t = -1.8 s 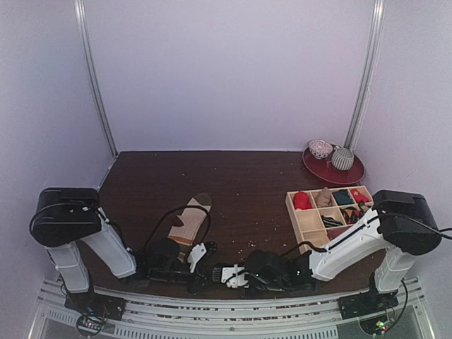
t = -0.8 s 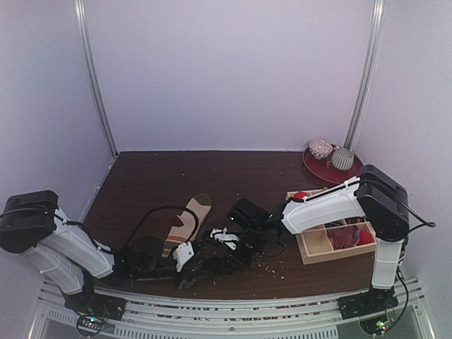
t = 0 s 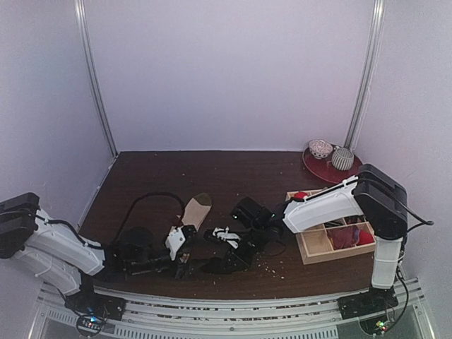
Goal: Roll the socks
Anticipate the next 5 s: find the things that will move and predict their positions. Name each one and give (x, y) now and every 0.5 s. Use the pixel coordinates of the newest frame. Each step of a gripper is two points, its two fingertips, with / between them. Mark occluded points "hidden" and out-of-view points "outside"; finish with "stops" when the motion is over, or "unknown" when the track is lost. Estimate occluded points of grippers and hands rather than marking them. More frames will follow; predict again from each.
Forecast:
black sock: (217, 266) (217, 266) (217, 266) (218, 266) (221, 266) (222, 266) (222, 266) (222, 266) (247, 235) (302, 206) (305, 211)
left gripper: (207, 261)/(198, 253) (211, 272)/(205, 260) (217, 274)/(212, 264) (219, 269)/(217, 264) (221, 268)/(219, 264) (221, 268)/(220, 263) (222, 268)/(220, 263) (221, 271)/(219, 262) (214, 256)/(205, 248) (206, 240)/(193, 237) (203, 243)/(190, 241)
right gripper: (225, 270)/(224, 265) (225, 270)/(224, 265) (225, 270)/(224, 265) (229, 269)/(226, 265) (241, 268)/(234, 264) (240, 268)/(233, 263) (232, 271)/(228, 264) (227, 271)/(226, 265) (251, 241)/(250, 235) (305, 214)/(304, 208) (309, 218)/(307, 212)

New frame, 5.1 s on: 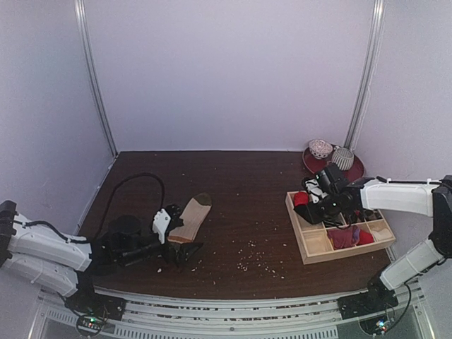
black sock: (306, 213) (308, 220) (295, 206) (292, 204) (292, 204) (292, 204) (292, 204) hidden (292, 204) stops
beige striped sock: (184, 232) (184, 232) (184, 232) (184, 232) (184, 232) (184, 232) (184, 232) (184, 232) (186, 231) (202, 229) (224, 236)
wooden divided box: (339, 223) (339, 223) (329, 213) (326, 211) stops
left gripper: (203, 244)/(189, 242) (203, 245)/(190, 243) (203, 246)/(190, 244) (203, 246)/(190, 244) (201, 244)/(188, 242) (198, 242)/(185, 241) (187, 225)/(173, 226) (158, 201)/(144, 203) (154, 212)/(142, 214) (164, 222)/(152, 223) (178, 231)/(165, 231)
right gripper: (309, 219)/(307, 213) (311, 225)/(307, 220) (298, 211)/(295, 206) (296, 209)/(293, 204) (296, 204)/(291, 198) (294, 198)/(289, 191) (278, 198)/(270, 190) (197, 244)/(187, 238) (179, 256)/(173, 251) (198, 255)/(193, 251) (226, 265)/(221, 260)

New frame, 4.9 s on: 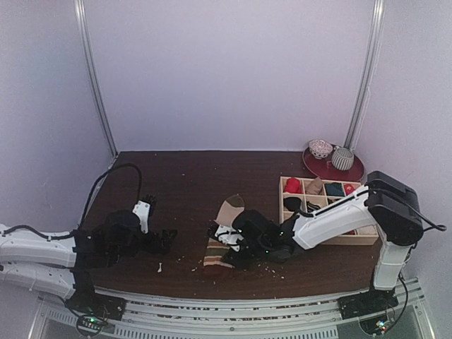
left gripper: (177, 231)/(164, 231) (184, 234)/(170, 234) (189, 243)/(174, 242) (200, 266)/(186, 262) (216, 283)/(204, 275) (225, 286)/(217, 278) (225, 277)/(221, 272) (225, 277)/(222, 273) (223, 282)/(221, 277) (220, 285)/(214, 276) (204, 278)/(195, 271)
right gripper: (226, 263)/(221, 259) (223, 280)/(220, 271) (224, 283)/(220, 274) (229, 275)/(225, 269) (232, 273)/(229, 268) (233, 274)/(230, 270) (233, 275)/(230, 270) (241, 273)/(235, 268) (230, 289)/(229, 278) (230, 286)/(229, 278) (230, 282)/(227, 278)

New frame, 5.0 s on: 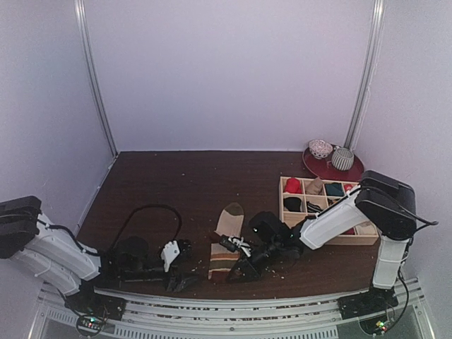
beige striped sock: (226, 243) (226, 243) (227, 242) (229, 239) (228, 239) (228, 239) (226, 239) (227, 245) (231, 251) stops
left gripper: (203, 278)/(194, 271) (218, 281)/(212, 274) (223, 280)/(219, 275) (229, 275)/(226, 270) (225, 273)/(222, 269) (225, 273)/(222, 269) (221, 275)/(216, 267) (211, 277)/(203, 270) (220, 288)/(212, 279) (226, 296)/(222, 285) (232, 286)/(230, 280)
right gripper: (230, 282)/(227, 278) (231, 280)/(228, 277) (232, 280)/(229, 275) (241, 277)/(236, 271) (241, 286)/(240, 275) (235, 284)/(234, 274) (230, 278)/(229, 271) (230, 280)/(226, 277) (235, 286)/(231, 282) (237, 287)/(232, 284) (239, 287)/(233, 284)

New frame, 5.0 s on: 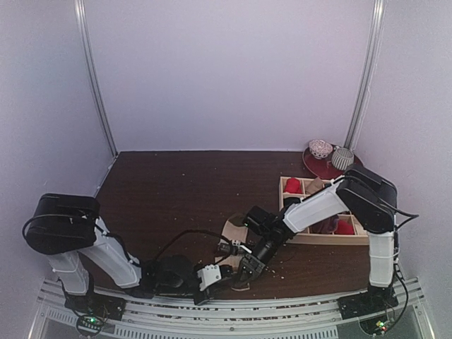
left gripper: (232, 285)/(230, 280) (222, 283)/(219, 278) (227, 282)/(225, 278) (227, 282)/(225, 278) (227, 281)/(225, 278) (227, 281)/(225, 277) (219, 283)/(215, 276) (215, 273)/(206, 268) (220, 287)/(212, 277) (223, 285)/(219, 277) (223, 281)/(220, 276)
right gripper: (239, 287)/(233, 284) (253, 255)/(240, 251) (285, 225)/(269, 203) (272, 265)/(256, 249) (241, 297)/(240, 282) (235, 291)/(234, 278) (233, 284)/(231, 276) (231, 278)/(227, 275) (231, 279)/(227, 276) stops

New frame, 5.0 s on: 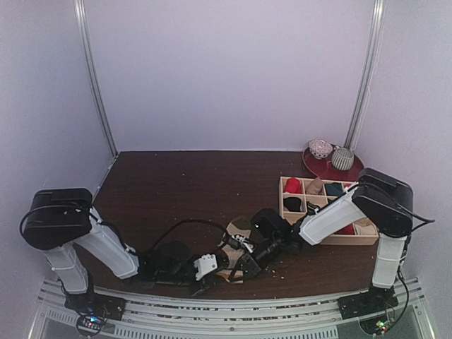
beige striped sock: (233, 250) (232, 247) (234, 247) (234, 248) (230, 251) (228, 254) (231, 254) (234, 253) (234, 252) (229, 253) (224, 256)
left gripper: (223, 281)/(220, 276) (226, 275)/(223, 271) (225, 276)/(223, 272) (224, 277)/(222, 273) (219, 285)/(213, 275) (221, 284)/(215, 276) (227, 280)/(223, 275) (228, 278)/(225, 274) (228, 278)/(225, 273) (218, 276)/(210, 270) (214, 281)/(205, 272)
right gripper: (232, 282)/(228, 278) (246, 278)/(239, 272) (237, 289)/(236, 277) (232, 286)/(231, 275) (231, 281)/(228, 275) (229, 282)/(226, 278) (241, 282)/(235, 278) (242, 290)/(239, 279) (236, 290)/(234, 278) (228, 282)/(225, 276) (224, 277)/(220, 274)

